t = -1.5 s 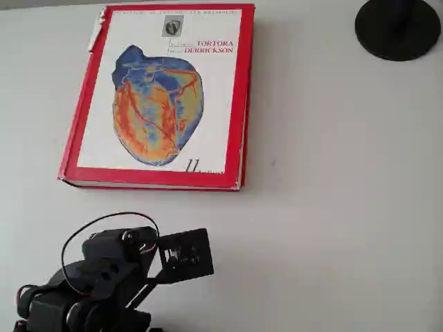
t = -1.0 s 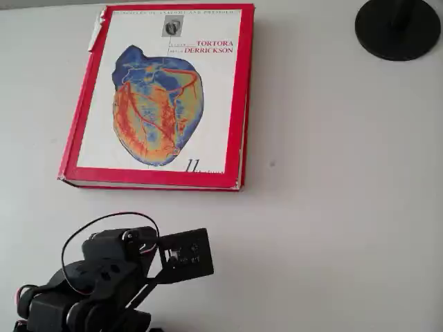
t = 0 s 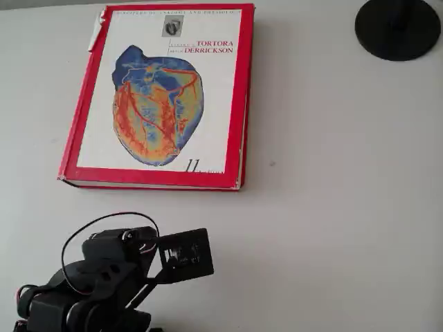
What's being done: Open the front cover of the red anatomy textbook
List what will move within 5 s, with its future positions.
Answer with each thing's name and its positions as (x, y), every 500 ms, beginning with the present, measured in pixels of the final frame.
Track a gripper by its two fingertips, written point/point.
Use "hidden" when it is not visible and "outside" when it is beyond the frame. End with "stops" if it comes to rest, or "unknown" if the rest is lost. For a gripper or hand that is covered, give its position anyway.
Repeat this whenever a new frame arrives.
red anatomy textbook front cover: (163, 93) (163, 93) (163, 93) (163, 93) (163, 93) (163, 93) (163, 93) (163, 92) (163, 91) (161, 89) (142, 78)
black robot gripper: (152, 231)/(155, 242) (152, 231)/(155, 242) (152, 231)/(155, 242) (152, 231)/(155, 242) (151, 230)/(154, 241) (156, 222)/(160, 234) (180, 188)/(185, 206) (197, 171)/(200, 192) (205, 166)/(207, 186) (207, 156)/(209, 177) (175, 125)/(177, 146)

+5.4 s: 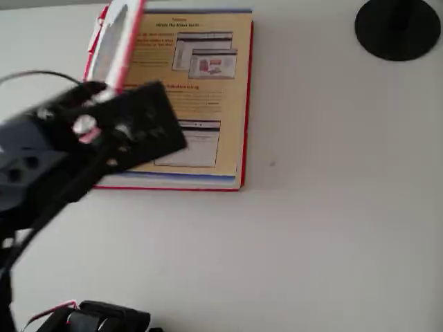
red anatomy textbook front cover: (103, 66) (60, 72) (42, 79) (40, 88) (38, 99) stops
black robot gripper: (106, 86)/(112, 104) outside outside outside outside (74, 89)/(84, 140) (123, 179)/(128, 205) (152, 233)/(155, 244) stops

